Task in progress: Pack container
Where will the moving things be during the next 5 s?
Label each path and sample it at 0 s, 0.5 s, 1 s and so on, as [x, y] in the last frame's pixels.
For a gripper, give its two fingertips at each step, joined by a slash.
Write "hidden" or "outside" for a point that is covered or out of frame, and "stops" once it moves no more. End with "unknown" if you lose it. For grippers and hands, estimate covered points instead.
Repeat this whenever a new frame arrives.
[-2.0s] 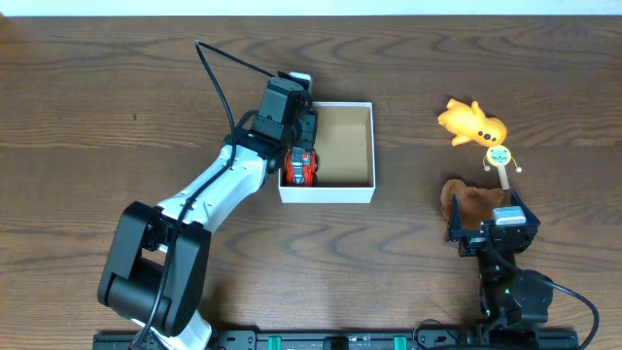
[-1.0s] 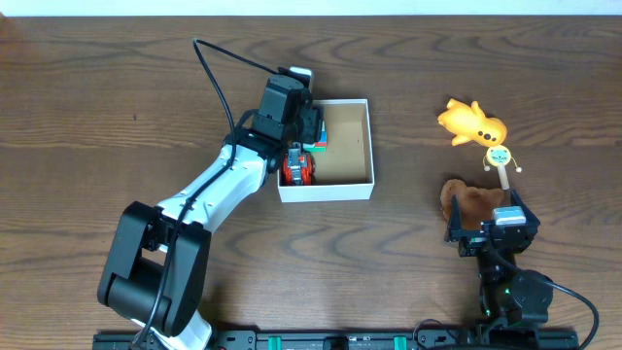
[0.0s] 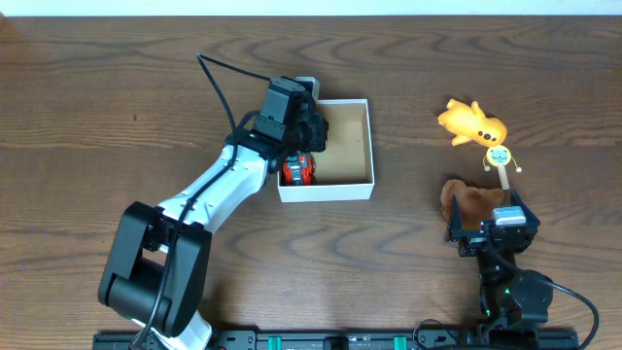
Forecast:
robot's left gripper: [318, 125]/[326, 125] [327, 128]/[331, 128] [334, 130]/[337, 130] [331, 132]/[332, 132] [318, 136]/[320, 136] [315, 114]/[316, 114] [328, 127]/[328, 127] [323, 135]/[324, 135] [316, 134]/[316, 134] [313, 133]/[314, 133] [301, 126]/[302, 126]

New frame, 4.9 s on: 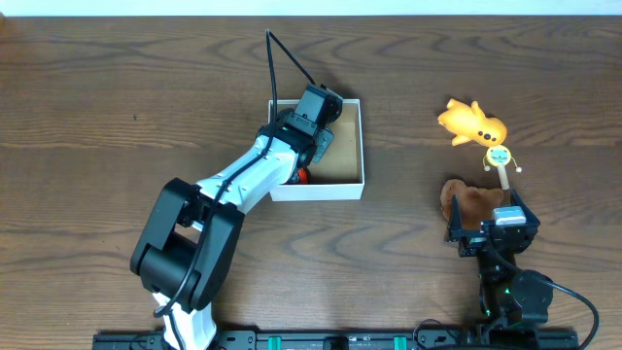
red toy truck: [294, 165] [293, 163] [293, 160] [293, 160] [293, 160] [290, 159] [287, 157] stops
robot's left gripper: [305, 127]/[306, 128] [294, 109]/[295, 109] [310, 123]/[311, 124] [306, 152]/[306, 152] [298, 162]/[299, 162] [287, 157]/[288, 158] [299, 142]/[300, 143] [205, 101]/[223, 93] [162, 110]/[203, 85] stops

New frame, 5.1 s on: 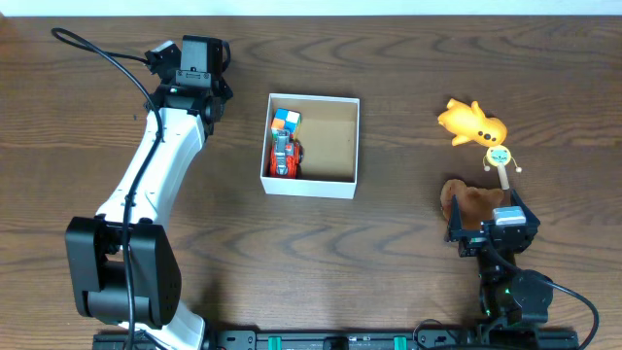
robot's left gripper: [162, 110]/[202, 85] [124, 119]/[161, 88] [100, 127]/[134, 93] stops
robot's right gripper: [454, 195]/[510, 191] [454, 195]/[510, 191] [454, 195]/[510, 191] [465, 189]/[523, 190] [485, 145]/[549, 147] [458, 116]/[511, 118] [438, 170]/[485, 161] [448, 206]/[485, 189] [448, 214]/[476, 198] [457, 201]/[466, 196] [450, 156]/[493, 137]

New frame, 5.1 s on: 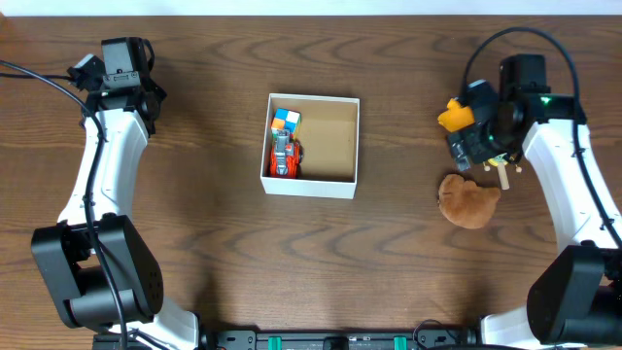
small rattle drum with wooden handle: [500, 162] [500, 162] [500, 162] [500, 162] [496, 167] [442, 139] [384, 109] [333, 87] [325, 110] [321, 125] [319, 138]
yellow rubber animal toy: [472, 124] [472, 124] [472, 124] [472, 124] [472, 124] [476, 115] [479, 106] [482, 97] [482, 97] hidden hidden
robot's right gripper: [456, 151]/[502, 135] [493, 161]/[537, 162] [486, 177]/[526, 178] [484, 171]/[515, 173] [494, 180]/[500, 180] [509, 121]/[515, 121] [389, 66]/[394, 62] [341, 103]/[343, 98] [330, 121]/[332, 116] [323, 125]/[335, 104] [367, 109]/[387, 94]

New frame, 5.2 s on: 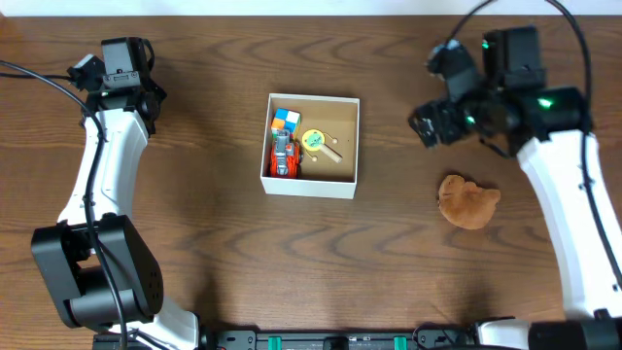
brown plush toy: [468, 202] [468, 202] [474, 197] [462, 165] [421, 111] [361, 82] [327, 120] [318, 157] [325, 166] stops
robot's right gripper: [412, 123]/[453, 106] [426, 201]/[471, 186] [447, 214]/[491, 202] [472, 193]/[473, 193] [424, 87]/[426, 86] [357, 91]/[359, 89] [336, 131]/[337, 129] [322, 167]/[323, 166] [335, 175]/[336, 172] [334, 180]/[343, 157] [331, 176]/[342, 151]

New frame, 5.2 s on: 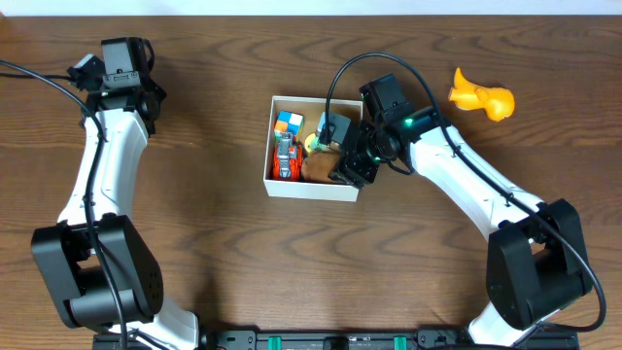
yellow rubber animal toy: [482, 97] [482, 97] hidden [482, 97] [482, 97] [481, 98] [447, 85] [391, 62] [357, 69] [336, 94] [325, 108]
robot's right gripper: [330, 176]/[342, 149] [322, 149]/[343, 110] [406, 44]/[459, 27] [509, 36]/[554, 65] [489, 75]/[525, 102] [480, 87]/[505, 107] [484, 93]/[485, 94] [413, 41]/[414, 41] [356, 51]/[357, 50] [319, 78]/[320, 77] [330, 103]/[330, 103]

